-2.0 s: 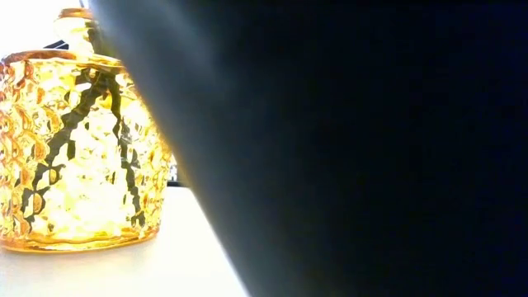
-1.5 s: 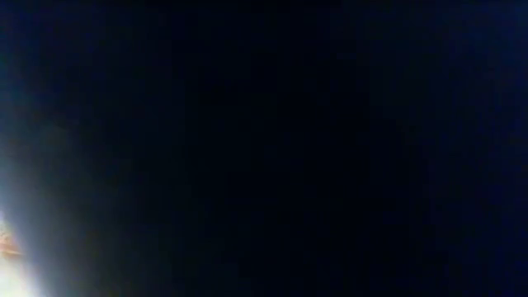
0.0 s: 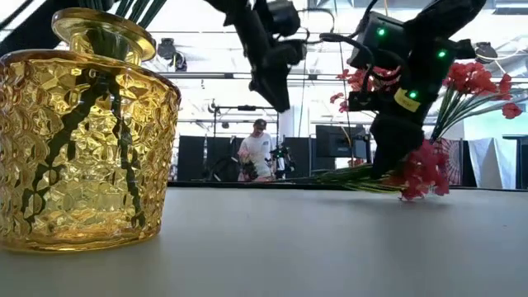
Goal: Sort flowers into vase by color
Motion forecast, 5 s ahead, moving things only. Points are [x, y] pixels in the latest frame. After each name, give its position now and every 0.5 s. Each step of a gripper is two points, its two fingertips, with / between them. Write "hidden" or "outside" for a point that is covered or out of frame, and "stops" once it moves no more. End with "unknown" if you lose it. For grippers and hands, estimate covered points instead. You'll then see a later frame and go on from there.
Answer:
red artificial flower bunch: [391, 174] [408, 161] [426, 149] [416, 103] [409, 85] [410, 83] [408, 83] [388, 83] [369, 84] [350, 85] [347, 81]
robot's left gripper: [283, 113]/[287, 111] [271, 90]/[270, 84] [313, 63]/[312, 57] [315, 70]/[314, 65] [314, 80]/[313, 76] [313, 81]/[312, 78] [313, 80]/[312, 79] [311, 80]/[311, 80] [275, 93]/[275, 93] [262, 92]/[262, 92] [290, 77]/[290, 77]
robot's right gripper: [371, 174]/[371, 173] [390, 174]/[390, 174] [402, 155]/[402, 154] [393, 102]/[392, 101] [385, 78]/[384, 78] [389, 76]/[388, 76] [386, 74]/[385, 74] [386, 73]/[384, 73] [387, 50]/[382, 50] outside outside

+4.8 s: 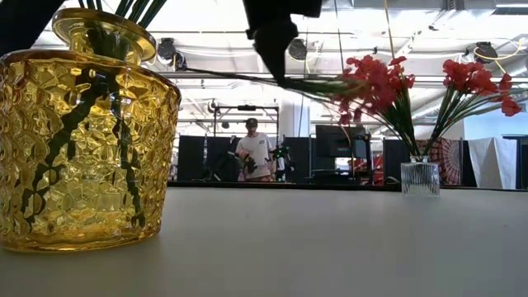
red artificial flower bunch: [338, 86] [362, 72] [407, 41] [394, 8] [280, 4] hidden [386, 7] [409, 9] [417, 12] [419, 14] [420, 16]
robot's left gripper: [279, 83]/[279, 83] [300, 76]/[300, 76] [327, 61]/[327, 61] [345, 19]/[345, 19] outside outside outside outside outside outside outside

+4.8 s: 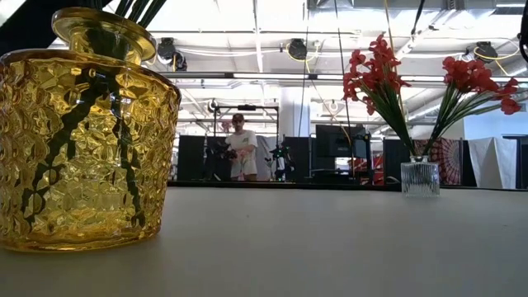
red artificial flower bunch: [419, 14] [422, 16] [440, 18] [442, 22] [403, 21] [400, 18] [447, 23] hidden hidden hidden hidden
robot's left gripper: outside outside outside outside outside outside outside outside [198, 17]/[192, 5] [199, 16]/[193, 4] [200, 14]/[195, 2]

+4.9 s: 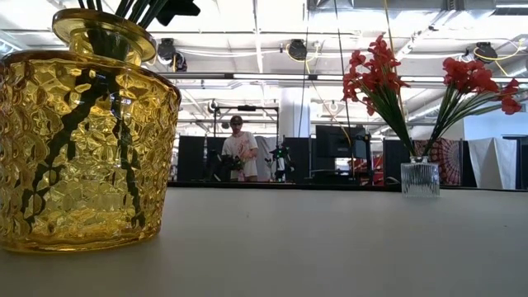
robot's left gripper: [200, 14]/[194, 2] [200, 12]/outside [199, 12]/outside [199, 12]/outside [209, 4]/outside outside [137, 7]/outside [136, 37]/[127, 27] [144, 62]/[137, 53] [146, 83]/[139, 76] [145, 92]/[138, 84]
robot's right gripper: outside outside outside outside outside outside outside outside outside [475, 19]/[447, 37] [474, 49]/[446, 63]

